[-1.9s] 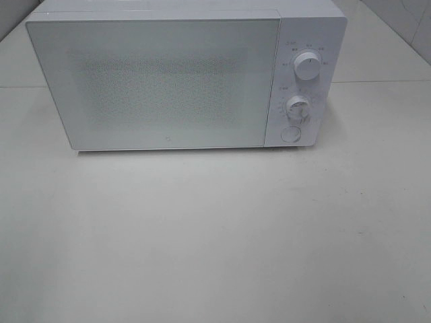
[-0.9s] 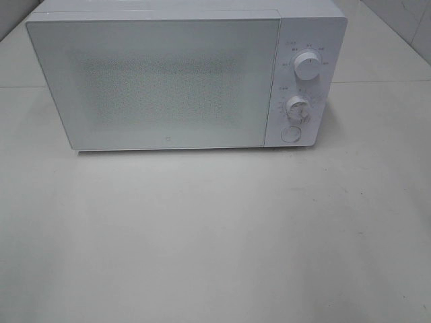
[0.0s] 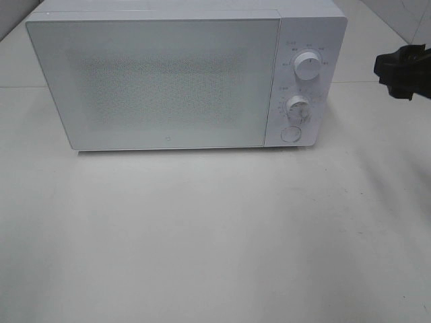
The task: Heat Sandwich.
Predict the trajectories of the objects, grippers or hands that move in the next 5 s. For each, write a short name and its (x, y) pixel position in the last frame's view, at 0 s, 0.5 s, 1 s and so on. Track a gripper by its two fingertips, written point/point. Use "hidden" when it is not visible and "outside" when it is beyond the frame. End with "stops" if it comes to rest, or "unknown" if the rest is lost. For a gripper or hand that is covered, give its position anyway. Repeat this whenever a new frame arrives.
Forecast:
black robot gripper: (401, 51)/(407, 51) (357, 103)/(363, 103) (323, 132)/(329, 132) (308, 143)/(314, 143) (311, 138)/(318, 152) (320, 126)/(330, 172) (321, 139)/(327, 171) (321, 157)/(321, 164) (305, 145)/(305, 151) (289, 133)/(289, 138) (291, 132)/(291, 137)

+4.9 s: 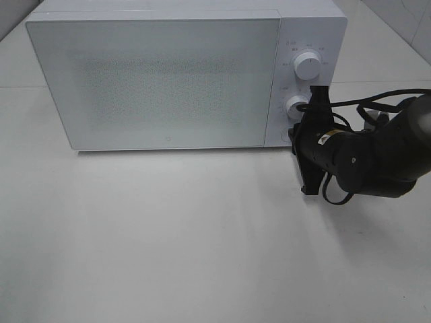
white microwave door: (162, 85) (162, 85) (162, 85) (138, 123) (106, 146) (98, 150) stops
black robot gripper: (292, 132)/(292, 137) (290, 131)/(290, 137) (288, 131)/(288, 136) (288, 131)/(288, 136) (288, 131)/(288, 136) (287, 131)/(287, 136) (288, 137)/(288, 142) (292, 145)/(293, 150) (297, 154)/(300, 159) (310, 177)/(314, 181) (319, 190)/(328, 197)

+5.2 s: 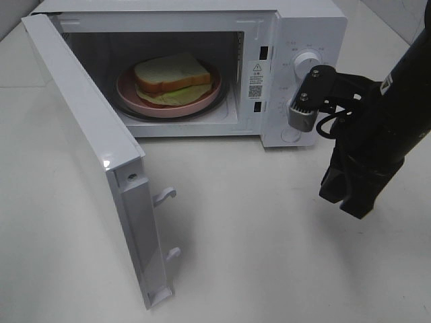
black robot gripper: (322, 193)/(333, 200) (328, 197)/(339, 203) (331, 192)/(338, 198) (302, 160)/(307, 166) (269, 144)/(273, 155) (237, 129)/(240, 146) (208, 115)/(210, 137) (198, 109)/(200, 132) (191, 102)/(191, 126) (189, 103)/(189, 118) (189, 106)/(189, 113)

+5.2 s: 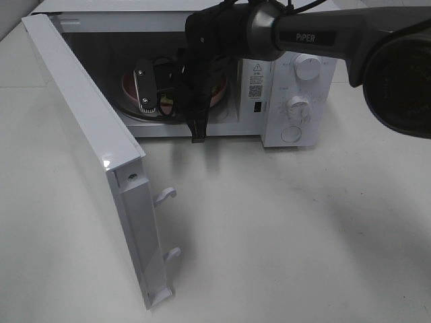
pink plate: (174, 86) (177, 90) (181, 97) (181, 102) (184, 105) (197, 112) (215, 120) (250, 127) (284, 135) (322, 139) (375, 125)
sandwich: (178, 79) (180, 83) (183, 90) (183, 94) (184, 96) (197, 102) (215, 108) (249, 115) (284, 121) (323, 124) (380, 113)
black robot gripper: (190, 106)/(190, 112) (197, 108)/(198, 115) (207, 113)/(209, 119) (213, 118)/(216, 124) (221, 122)/(224, 129) (240, 129)/(243, 136) (264, 139)/(267, 145) (303, 148)/(306, 155) (343, 157)/(346, 164) (374, 164)/(377, 172) outside

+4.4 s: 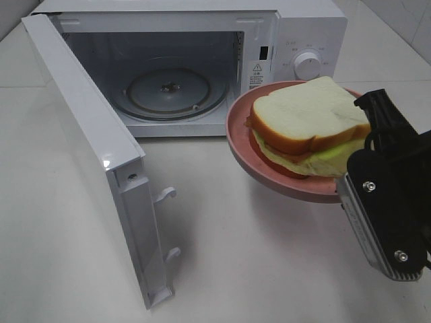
pink plate: (311, 141) (364, 128) (413, 115) hidden hidden (430, 135) hidden hidden (430, 191) stops
sandwich: (311, 127) (368, 115) (416, 103) hidden hidden hidden hidden hidden hidden hidden hidden
black robot gripper: (374, 164)/(377, 172) outside outside outside outside outside outside outside (424, 196)/(419, 204) (426, 194)/(418, 207) (430, 186)/(411, 208)

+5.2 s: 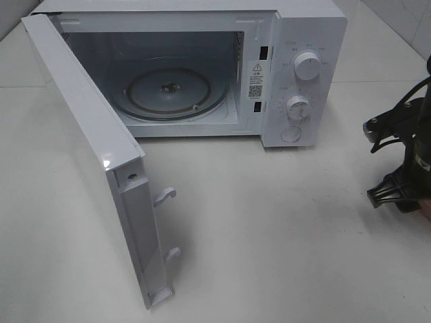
black robot gripper: (430, 182)/(407, 207) (430, 168)/(409, 185) outside outside outside outside outside outside outside outside outside

